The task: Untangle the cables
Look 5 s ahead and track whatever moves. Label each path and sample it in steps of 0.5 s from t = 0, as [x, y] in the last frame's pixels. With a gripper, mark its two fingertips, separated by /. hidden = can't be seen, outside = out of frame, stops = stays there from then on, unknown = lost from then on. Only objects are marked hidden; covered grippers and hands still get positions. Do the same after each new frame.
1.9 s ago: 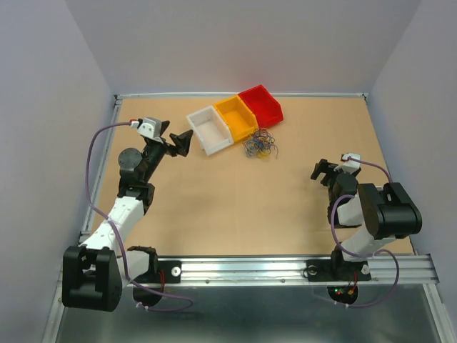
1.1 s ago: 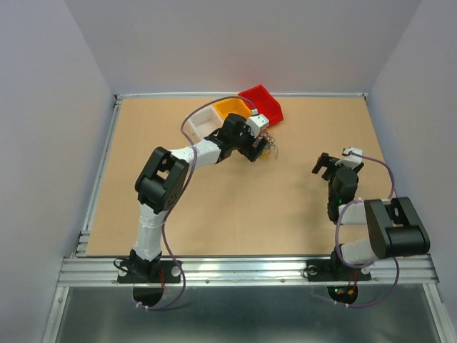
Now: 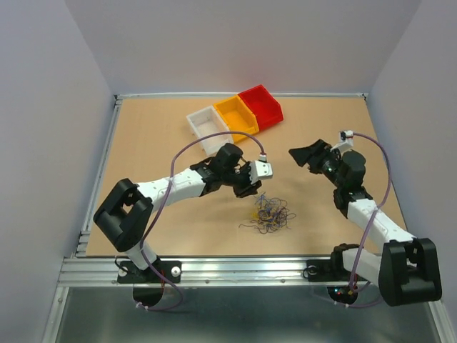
tangled cable bundle: [269, 214] [269, 214] [269, 214] [269, 214] [268, 211] [263, 203] [257, 194] [255, 187] stops
blue cable: [265, 204] [265, 204] [265, 204] [265, 204] [262, 194] [256, 183] [255, 160] [243, 81] [226, 99] [210, 117] [212, 132]
yellow cable: [256, 213] [256, 213] [256, 213] [256, 213] [256, 210] [251, 201] [246, 191] [245, 184] [246, 181] stops
robot's left gripper: [256, 184]/[258, 193] [247, 166]/[252, 180] [259, 188]/[260, 203] [261, 193]/[261, 200] [255, 180]/[255, 180] [248, 168]/[248, 168] [250, 153]/[250, 153] [235, 64]/[235, 64] [213, 56]/[213, 56] [203, 100]/[203, 100] [208, 120]/[208, 120]
robot's right gripper: [288, 151]/[300, 155] [270, 163]/[282, 163] [283, 154]/[298, 157] [287, 152]/[302, 155] [275, 160]/[289, 161] [256, 173]/[267, 168] [239, 174]/[249, 170] [253, 170]/[258, 170] [257, 160]/[271, 163] [261, 157]/[277, 160] [262, 155]/[278, 158]

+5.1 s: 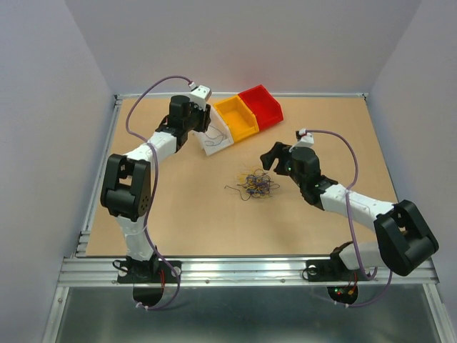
robot's left gripper: [203, 117]/[210, 120] [225, 116]/[239, 130] [239, 146]/[252, 160] [253, 161]/[253, 161] [254, 154]/[254, 154] [266, 126]/[266, 126] [249, 40]/[249, 40] [235, 142]/[250, 157] [226, 152]/[241, 165] [242, 171]/[242, 171] [258, 133]/[258, 133]
robot's right gripper: [262, 156]/[278, 158] [263, 156]/[278, 158] [275, 154]/[291, 157] [273, 154]/[289, 157] [257, 164]/[270, 161] [246, 173]/[255, 170] [253, 168]/[259, 168] [266, 154]/[283, 156] [267, 154]/[285, 157] [268, 152]/[285, 154] [241, 175]/[255, 166]

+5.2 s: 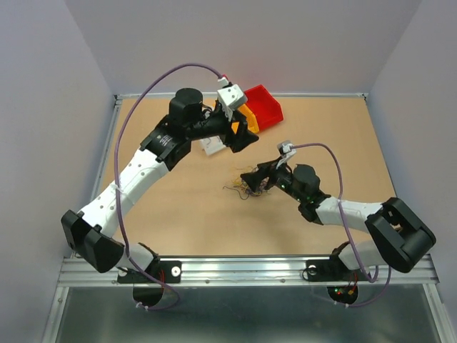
tangled cable bundle: [252, 184] [252, 183] [252, 182] [252, 182] [252, 182] [248, 183] [236, 182] [246, 187] [257, 190] [259, 186] [260, 184]
yellow cable: [246, 180] [246, 180] [246, 180] [246, 180] [246, 180] [242, 178] [233, 174] [247, 168] [253, 141] [238, 115] [239, 141]
robot's left gripper: [245, 118]/[258, 137] [222, 165]/[237, 175] [227, 168]/[240, 177] [230, 159]/[242, 168] [232, 163]/[242, 170] [240, 171]/[240, 171] [245, 154]/[245, 154] [269, 149]/[269, 149] [256, 65]/[256, 65] [188, 43]/[188, 43] [202, 97]/[202, 97]
robot's right gripper: [242, 173]/[257, 164] [262, 158]/[281, 155] [262, 159]/[281, 157] [262, 160]/[281, 158] [262, 161]/[280, 159] [261, 161]/[280, 159] [244, 179]/[259, 170] [241, 177]/[253, 167] [241, 167]/[250, 167] [254, 162]/[261, 163] [262, 158]/[263, 158]

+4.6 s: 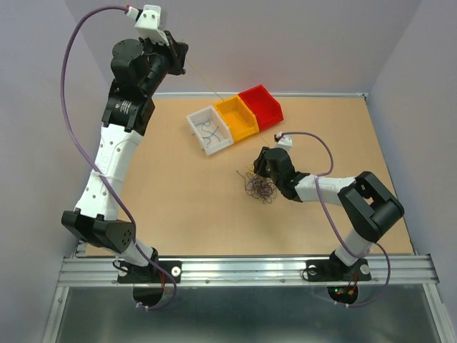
tangled cable bundle: [259, 186] [260, 184] [260, 184] [260, 184] [258, 184] [254, 174] [251, 172] [249, 178] [247, 184] stops
yellow cable: [236, 113] [239, 145] [238, 148] [237, 151] [232, 148] [250, 133] [265, 129] [269, 140] [272, 148] [267, 130] [263, 108]
robot's left gripper: [187, 45]/[187, 45] [203, 101]/[203, 101] [215, 108]/[215, 108] [202, 98]/[202, 98] [193, 105]/[193, 105] [205, 111]/[205, 111] [216, 115]/[232, 126] [254, 143]/[259, 164] [255, 144]/[262, 162] [212, 117]/[228, 127] [206, 115]/[225, 123]
robot's right gripper: [255, 162]/[262, 163] [263, 158]/[263, 158] [252, 159]/[267, 158] [251, 162]/[266, 159] [256, 159]/[256, 159] [258, 144]/[258, 144] [265, 145]/[265, 145] [269, 144]/[269, 144] [270, 144]/[270, 144] [269, 118]/[269, 118] [261, 78]/[261, 78]

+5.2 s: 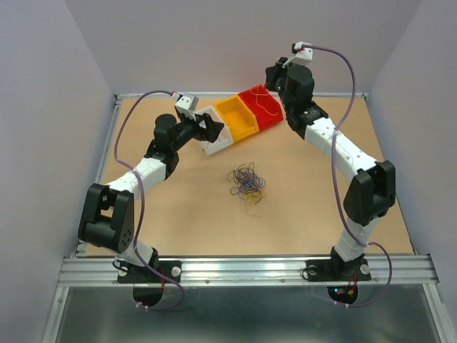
yellow cable: [263, 102] [258, 105] [256, 105] [259, 109] [267, 125] [270, 133] [271, 136] stops
yellow bin: [236, 118] [236, 118] [236, 118] [238, 121] [239, 129] [239, 132] stops
red bin: [261, 106] [261, 107] [261, 107] [264, 113] [269, 126] [269, 131] stops
robot's left gripper: [205, 116]/[223, 123] [203, 117]/[221, 123] [206, 117]/[224, 124] [208, 118]/[225, 125] [211, 121]/[226, 128] [213, 122]/[229, 130] [237, 134]/[252, 147] [239, 136]/[253, 149] [242, 140]/[254, 153] [245, 145]/[251, 151] [247, 147]/[247, 147]
robot's right gripper: [266, 69]/[266, 69] [260, 87]/[260, 87] [263, 97]/[263, 97] [267, 116]/[267, 116] [273, 140]/[273, 140] [267, 140]/[277, 140] [275, 131]/[296, 136] [298, 136]/[308, 149] [292, 136]/[297, 149] [285, 141]/[289, 151] [286, 146]/[286, 146]

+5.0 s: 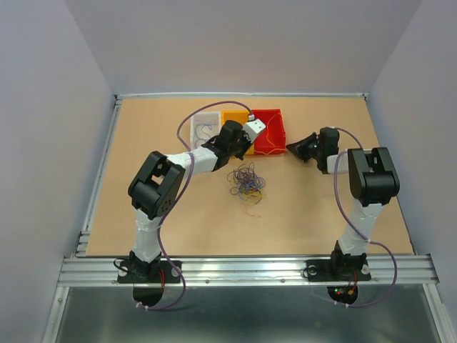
robot's left gripper: [247, 147]/[247, 147] [247, 147]/[247, 147] [247, 145]/[247, 145] [236, 134]/[236, 134] [231, 130]/[242, 138] [231, 129]/[241, 142] [239, 143]/[247, 157] [238, 147]/[242, 153] [238, 144]/[243, 153] [237, 140]/[245, 154] [242, 152]/[242, 152]
robot's right gripper: [286, 146]/[286, 146] [287, 135]/[287, 135] [270, 120]/[270, 120] [264, 136]/[264, 136] [263, 141]/[272, 143] [265, 138]/[269, 139] stops

